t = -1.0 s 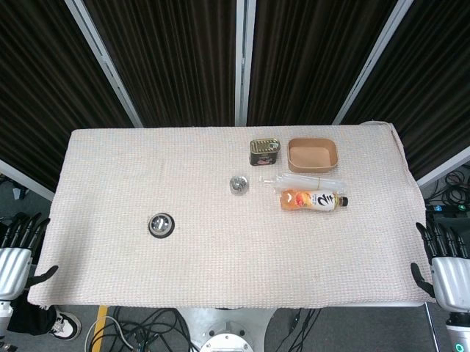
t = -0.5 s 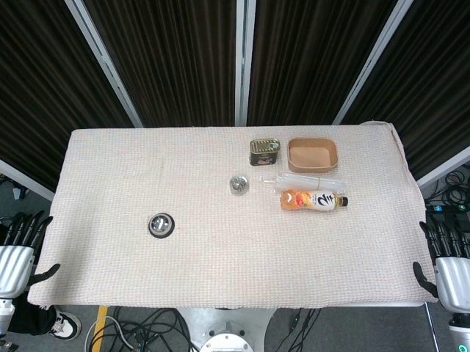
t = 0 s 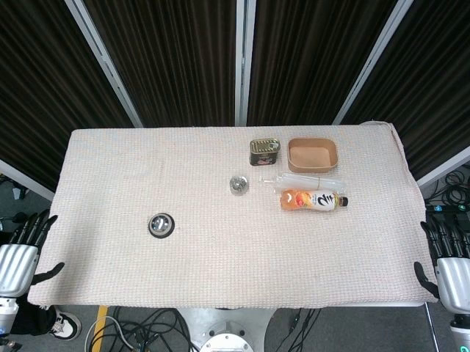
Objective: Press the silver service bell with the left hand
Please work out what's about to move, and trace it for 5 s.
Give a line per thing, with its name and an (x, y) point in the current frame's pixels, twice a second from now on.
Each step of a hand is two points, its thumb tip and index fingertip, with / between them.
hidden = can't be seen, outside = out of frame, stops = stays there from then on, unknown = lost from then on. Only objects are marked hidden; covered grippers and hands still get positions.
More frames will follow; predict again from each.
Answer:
left robot hand: (64, 263)/(57, 216) (87, 260)/(94, 224) (126, 253)/(139, 225) (143, 249)/(157, 223) (145, 245)/(160, 221) (143, 245)/(157, 220) (142, 246)/(156, 220) (142, 247)/(157, 221) (142, 248)/(157, 222) (143, 246)/(157, 221) (143, 244)/(155, 218)

